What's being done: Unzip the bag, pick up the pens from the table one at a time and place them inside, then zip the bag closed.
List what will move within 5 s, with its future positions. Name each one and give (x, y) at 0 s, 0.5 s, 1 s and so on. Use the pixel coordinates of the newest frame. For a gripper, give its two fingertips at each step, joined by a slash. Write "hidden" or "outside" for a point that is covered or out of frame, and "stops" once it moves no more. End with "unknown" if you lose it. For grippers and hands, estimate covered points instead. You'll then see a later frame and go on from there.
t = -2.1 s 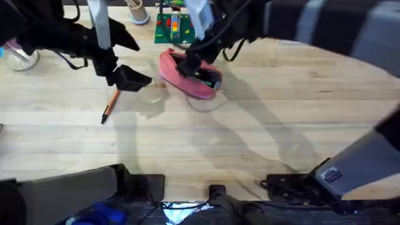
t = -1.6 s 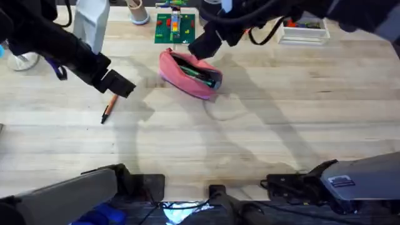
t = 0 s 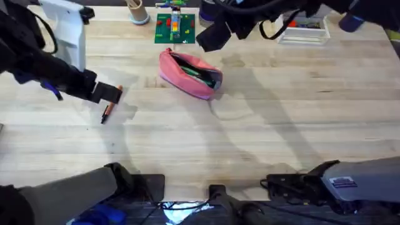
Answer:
orange pen with black tip: (112, 104) (112, 104) (112, 104) (113, 104) (114, 104) (130, 80) (147, 56) (165, 42) (186, 43) (199, 51) (193, 65)
robot's left gripper: (86, 88)/(115, 96) (98, 93)/(124, 102) (103, 98)/(127, 105) (113, 99)/(119, 101) (117, 99)/(117, 99) (115, 87)/(115, 87) (135, 51)/(135, 51) (184, 39)/(184, 39) (204, 37)/(204, 37) (207, 52)/(207, 52) (199, 65)/(199, 65)
robot's right gripper: (199, 37)/(220, 14) (199, 37)/(220, 14) (199, 37)/(220, 14) (199, 37)/(220, 13) (202, 29)/(226, 4) (219, 49)/(242, 24) (234, 65)/(259, 38) (246, 64)/(273, 33) (255, 64)/(285, 32) stops

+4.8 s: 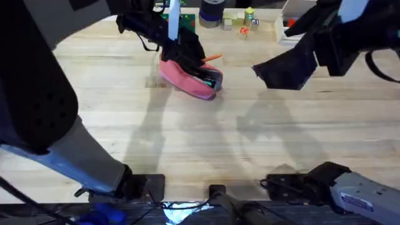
orange pen with black tip: (198, 61) (186, 71) (185, 73) stops
robot's left gripper: (206, 60)/(206, 60) (188, 69)/(188, 69) (184, 69)/(184, 70) (183, 58)/(182, 82) (177, 50)/(178, 76) (136, 27)/(147, 54) (128, 30)/(138, 58) (139, 46)/(145, 69) (135, 50)/(142, 71) stops
robot's right gripper: (256, 63)/(285, 31) (256, 63)/(285, 31) (256, 63)/(286, 31) (256, 63)/(286, 31) (256, 63)/(286, 31) (256, 63)/(286, 31) (256, 62)/(285, 30) (256, 62)/(285, 30) (251, 65)/(279, 34) (232, 56)/(257, 29) (197, 34)/(224, 11)

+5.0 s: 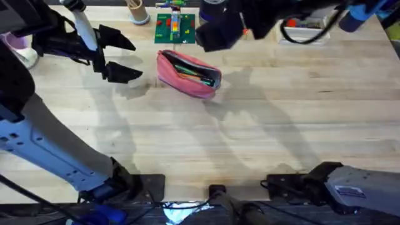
robot's right gripper: (197, 34)/(224, 11) (162, 25)/(190, 5) (146, 42)/(172, 21) (140, 33)/(168, 14) (131, 34)/(156, 18) (138, 50)/(160, 35) (147, 60)/(167, 46) (154, 54)/(163, 48) (155, 49)/(157, 47) (152, 55)/(165, 48) (155, 55)/(163, 49)

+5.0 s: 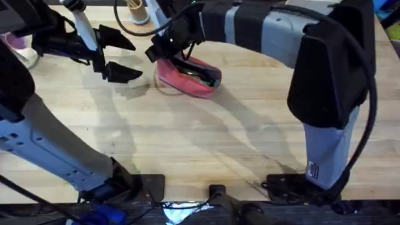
robot's left gripper: (136, 49)/(142, 70) (136, 49)/(142, 70) (136, 49)/(142, 70) (136, 49)/(142, 70) (136, 49)/(142, 70) (136, 49)/(142, 70) (136, 49)/(142, 70) (136, 49)/(142, 70) (140, 46)/(146, 66) (163, 55)/(165, 74) (165, 55)/(167, 72)
robot's right gripper: (155, 55)/(163, 49) (156, 52)/(158, 51) (157, 51)/(157, 51) (157, 49)/(157, 49) (160, 43)/(160, 43) (161, 48)/(161, 48) stops

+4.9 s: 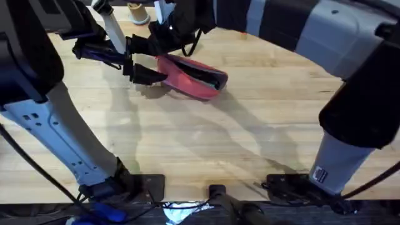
robot's left gripper: (165, 56)/(167, 73) (166, 58)/(167, 64) (167, 61)/(167, 61) (169, 61)/(169, 61) (172, 58)/(172, 58) (173, 58)/(173, 58) (174, 58)/(174, 58) (167, 62)/(167, 62) (167, 62)/(167, 62) (166, 64)/(166, 64) (164, 64)/(165, 74)
robot's right gripper: (158, 49)/(159, 49) (158, 48)/(159, 48) (161, 48)/(161, 48) (167, 50)/(167, 50) (178, 47)/(178, 47) (190, 48)/(190, 48) (199, 51)/(199, 51) (238, 54)/(238, 54) (228, 39)/(229, 39) (184, 53)/(216, 46) (179, 54)/(211, 50)

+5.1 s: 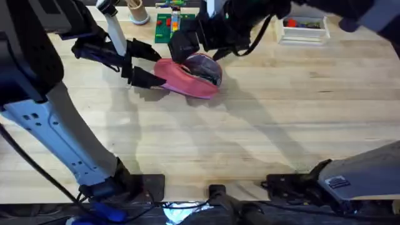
robot's left gripper: (164, 62)/(166, 78) (153, 54)/(156, 70) (146, 50)/(148, 65) (136, 51)/(137, 67) (135, 51)/(136, 68) (135, 51)/(136, 68) (135, 51)/(136, 68) (135, 51)/(136, 68) (136, 49)/(136, 69) (144, 48)/(143, 70) (144, 48)/(144, 70)
robot's right gripper: (181, 59)/(212, 55) (171, 57)/(201, 60) (169, 60)/(196, 68) (165, 63)/(189, 73) (157, 52)/(181, 63) (152, 49)/(177, 59) (151, 37)/(177, 48) (162, 37)/(188, 45) (176, 12)/(208, 12) (175, 22)/(208, 15) (156, 27)/(190, 20)

